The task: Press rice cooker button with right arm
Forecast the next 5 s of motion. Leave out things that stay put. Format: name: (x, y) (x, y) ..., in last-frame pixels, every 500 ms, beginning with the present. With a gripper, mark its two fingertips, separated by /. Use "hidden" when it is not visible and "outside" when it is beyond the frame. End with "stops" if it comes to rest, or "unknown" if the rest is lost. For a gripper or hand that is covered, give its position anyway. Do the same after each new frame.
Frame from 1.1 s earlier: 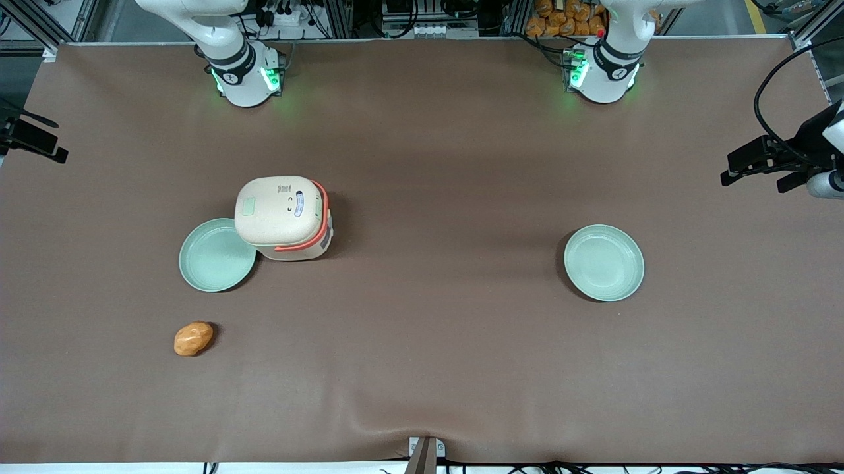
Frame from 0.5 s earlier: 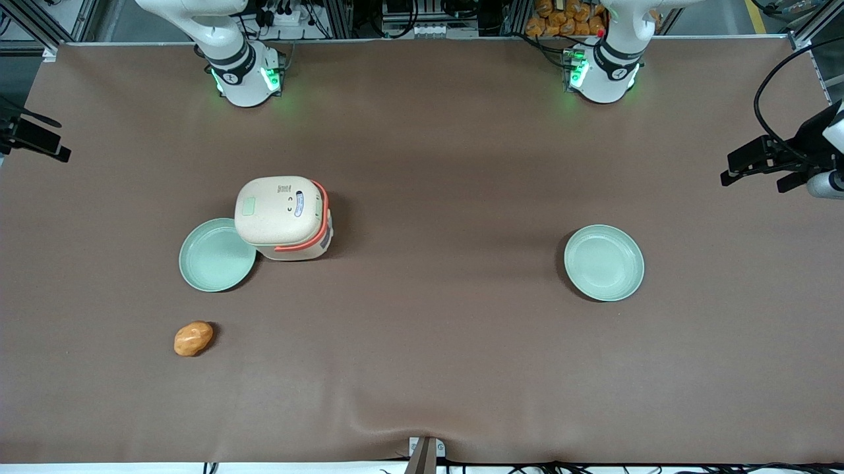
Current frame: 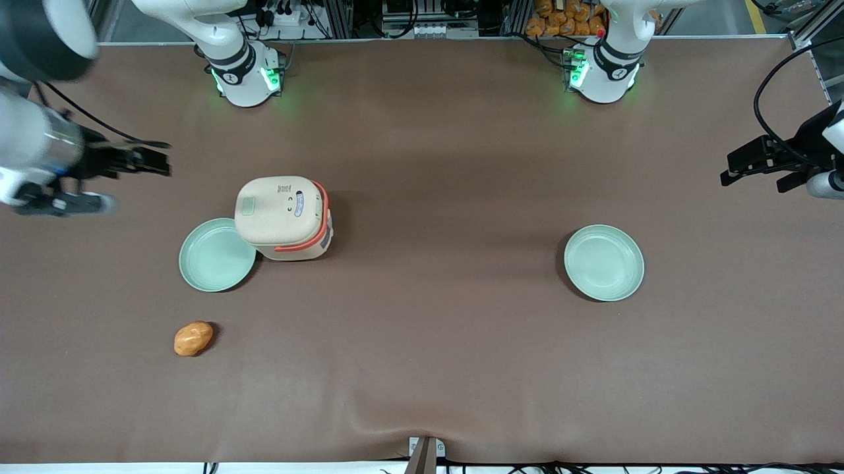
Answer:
white rice cooker lid: (280, 211) (280, 211) (280, 211) (280, 211) (280, 211) (279, 211) (277, 207) (294, 192) stops
gripper: (119, 173)/(167, 170) (181, 187)/(220, 182) (226, 194)/(232, 193) (240, 197)/(240, 197) (246, 204)/(247, 204) (250, 206)/(250, 205) (246, 199)/(246, 199) (209, 190)/(226, 187) (125, 184)/(171, 180) (58, 178)/(107, 173) outside/(53, 151)

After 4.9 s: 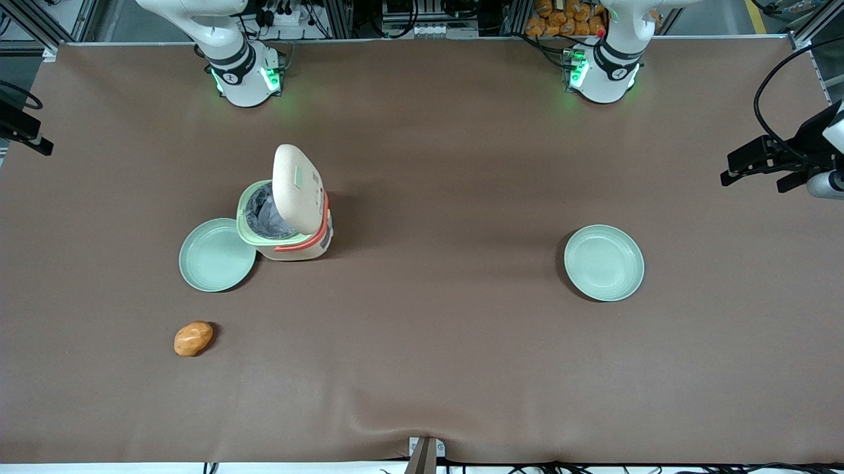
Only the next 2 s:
gripper: outside/(52, 153) (14, 155)/(66, 158) (29, 156)/(82, 158) stops

